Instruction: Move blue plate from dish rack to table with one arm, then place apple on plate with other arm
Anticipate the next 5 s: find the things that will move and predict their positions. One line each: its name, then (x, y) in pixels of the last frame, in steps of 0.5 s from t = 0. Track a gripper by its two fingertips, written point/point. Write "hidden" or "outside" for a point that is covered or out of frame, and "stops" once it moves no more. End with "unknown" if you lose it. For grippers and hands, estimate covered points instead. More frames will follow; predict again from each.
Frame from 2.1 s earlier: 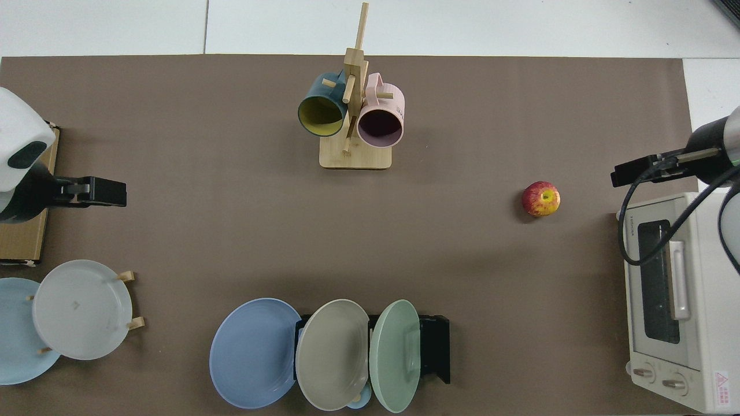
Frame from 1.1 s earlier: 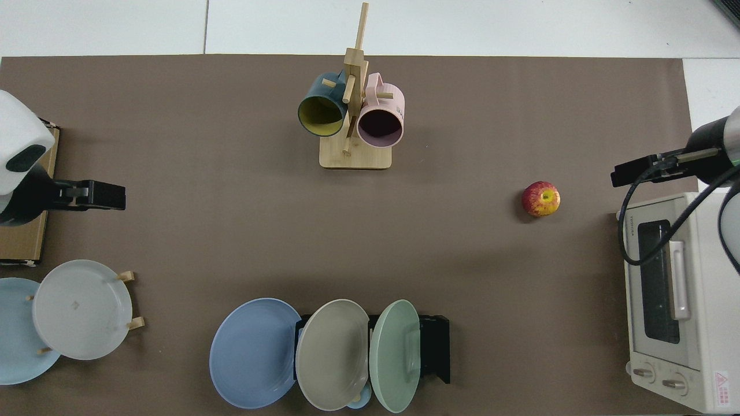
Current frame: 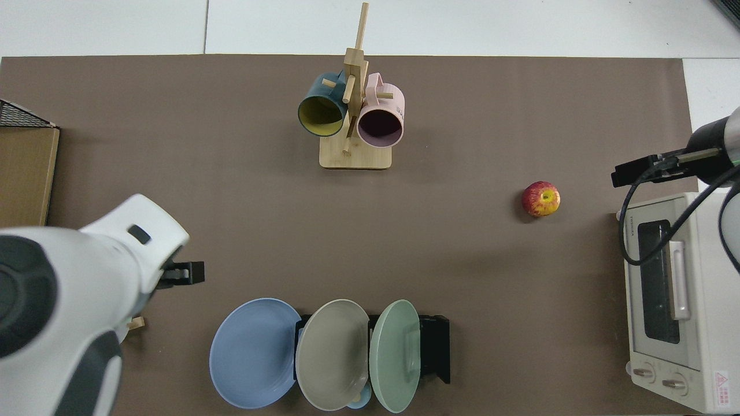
blue plate: (256, 352) (256, 352) (256, 352) (256, 352) (256, 352) (256, 348) (249, 336) (274, 302) (324, 248) (351, 236) (359, 241)
red and yellow apple: (540, 199) (540, 199) (540, 199) (540, 199) (540, 199) (540, 199) (542, 197) (551, 195) (565, 194) stops
robot's left gripper: (182, 268)/(114, 272) (223, 332)/(167, 343) (235, 340)/(181, 349) (244, 342)/(193, 350) (232, 343)/(206, 346) (214, 342)/(209, 343) (210, 342)/(205, 343) (206, 283)/(201, 284) (271, 236)/(268, 238) (321, 249)/(318, 250) (320, 246)/(310, 250)
robot's right gripper: (673, 172)/(617, 181) (623, 186)/(573, 194) (578, 184)/(535, 190) (562, 186)/(522, 192) (555, 193)/(517, 199) (547, 197)/(519, 201) (551, 191)/(522, 195) (569, 187)/(536, 193) (578, 190)/(544, 196) stops

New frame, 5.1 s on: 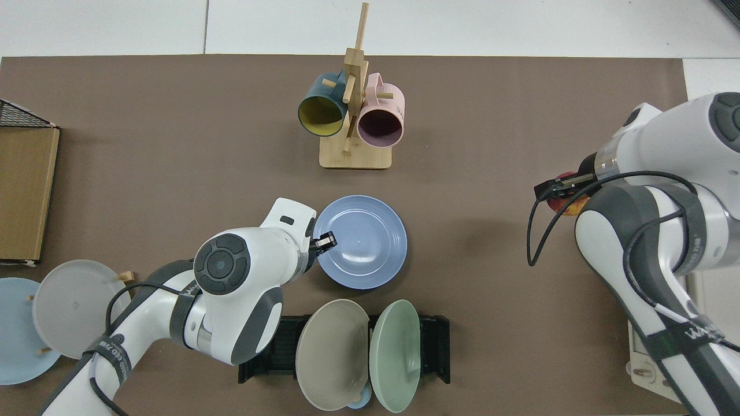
red and yellow apple: (567, 194) (543, 199) (460, 223) hidden hidden hidden hidden (358, 250) stops
robot's left gripper: (314, 240)/(295, 248) (274, 223)/(228, 236) (173, 208)/(115, 217) (129, 204)/(66, 212) (141, 199)/(78, 203) (141, 199)/(78, 203) (141, 199)/(78, 203) (141, 199)/(78, 203) (147, 195)/(85, 200) stops
robot's right gripper: (574, 191)/(540, 197) (538, 199)/(503, 202) (471, 220)/(436, 219) (403, 247)/(369, 241) (372, 254)/(342, 247) (372, 254)/(343, 246) (383, 251)/(342, 242) (410, 220)/(361, 217) (478, 191)/(425, 188) (583, 173)/(528, 169) (647, 169)/(591, 165)

